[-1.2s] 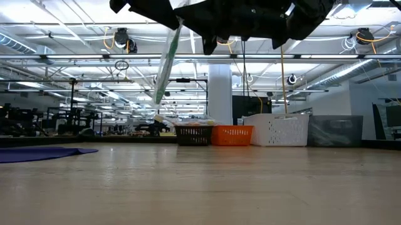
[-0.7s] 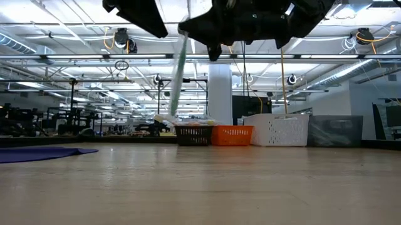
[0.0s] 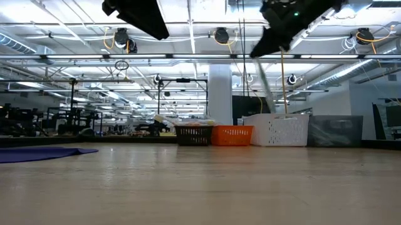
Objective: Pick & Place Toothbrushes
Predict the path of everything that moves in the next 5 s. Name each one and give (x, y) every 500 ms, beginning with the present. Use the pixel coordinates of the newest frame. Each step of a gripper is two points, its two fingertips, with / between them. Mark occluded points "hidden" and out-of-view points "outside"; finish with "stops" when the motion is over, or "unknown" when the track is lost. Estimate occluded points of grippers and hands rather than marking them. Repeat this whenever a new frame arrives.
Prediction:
green toothbrush in clear wrapper: (265, 84) (299, 88) (320, 100) (323, 104) (322, 108) hidden hidden hidden hidden hidden hidden
robot's left gripper: (162, 38)/(167, 38) (166, 40)/(171, 39) (167, 40)/(171, 39) (167, 40)/(171, 39) (167, 40)/(172, 39) (167, 40)/(172, 39) (167, 40)/(172, 39) (169, 35)/(174, 36) (165, 31)/(168, 29) (136, 44)/(136, 40) (117, 66)/(116, 62)
robot's right gripper: (248, 57)/(248, 57) (288, 64)/(289, 64) (303, 82)/(303, 82) (306, 92)/(306, 92) (304, 96)/(308, 96) (302, 95)/(310, 96) (302, 96)/(311, 97) (275, 77)/(278, 84) (273, 60)/(270, 69) (295, 64)/(289, 72) (299, 70)/(292, 78)

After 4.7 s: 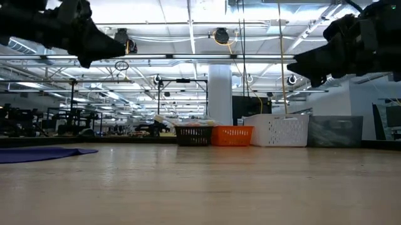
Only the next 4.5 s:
robot's left gripper: (127, 53)/(126, 49) (114, 77)/(113, 73) (113, 83)/(112, 79) stops
robot's right gripper: (299, 69)/(292, 77) (299, 70)/(292, 78) (301, 62)/(294, 71) (316, 26)/(306, 38) (326, 61)/(315, 72) (331, 58)/(318, 70) stops

